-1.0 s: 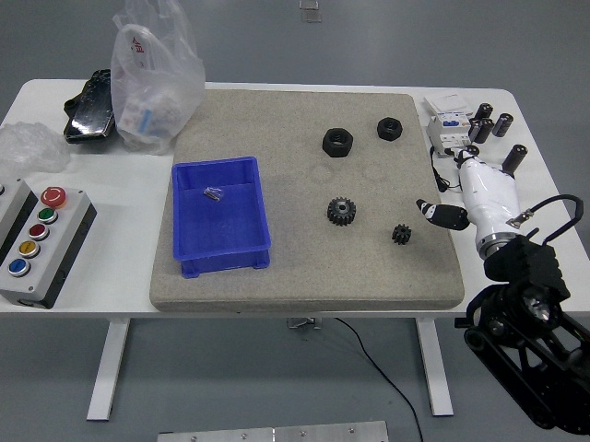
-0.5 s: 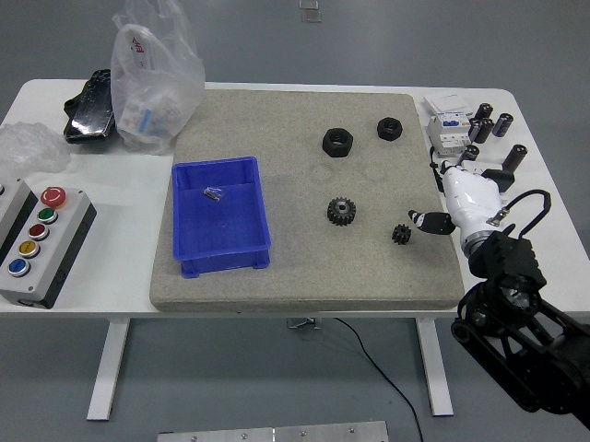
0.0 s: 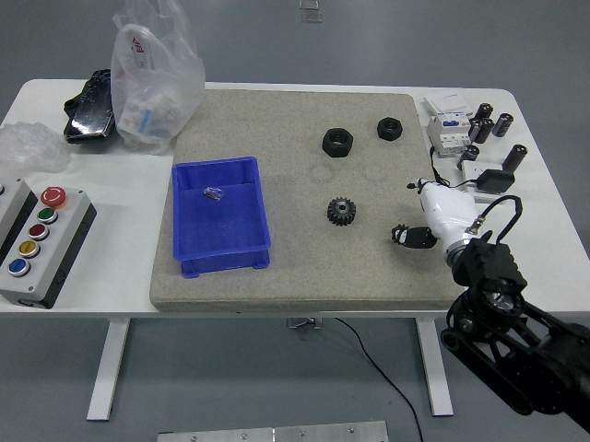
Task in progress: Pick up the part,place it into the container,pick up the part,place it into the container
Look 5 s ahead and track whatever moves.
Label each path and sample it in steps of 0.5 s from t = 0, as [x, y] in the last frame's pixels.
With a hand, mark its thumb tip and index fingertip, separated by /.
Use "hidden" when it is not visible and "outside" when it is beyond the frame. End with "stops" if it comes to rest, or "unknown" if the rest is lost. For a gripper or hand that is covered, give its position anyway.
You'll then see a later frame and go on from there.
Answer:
small black gear: [401, 234] [401, 234] [406, 228] [371, 208] [290, 189] [242, 200] [233, 223] [226, 240] stops
white and black robot hand: [394, 233]/[409, 186] [394, 247]/[407, 208] [401, 239]/[409, 213] [369, 217]/[371, 197] [290, 199]/[288, 179] [244, 210]/[241, 189] [236, 228]/[234, 200] [256, 227]/[261, 186] [321, 200]/[332, 154] [322, 216]/[344, 166] [327, 227]/[346, 192]

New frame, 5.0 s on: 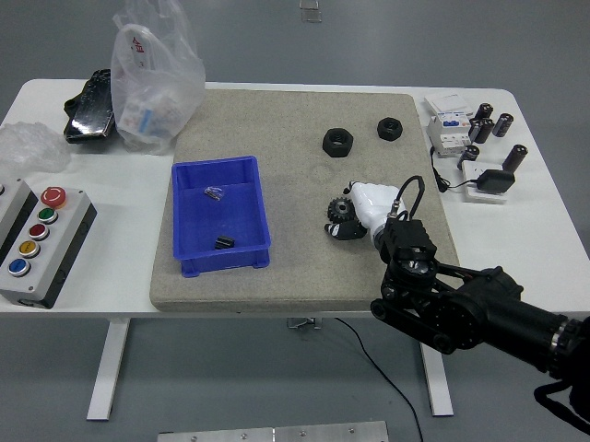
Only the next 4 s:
small black gear: [224, 243] [224, 243] [224, 243] [224, 243] [224, 243] [203, 239] stops
large black gear: [341, 211] [334, 200] [235, 191] [232, 202] [244, 212] [251, 216] stops
white and black robot hand: [327, 227]/[346, 192] [325, 213]/[337, 186] [230, 209]/[232, 173] [230, 219]/[228, 185] [250, 229]/[237, 196] [227, 238]/[229, 189] [274, 174]/[297, 133] [383, 117]/[407, 97] [497, 104]/[516, 89]

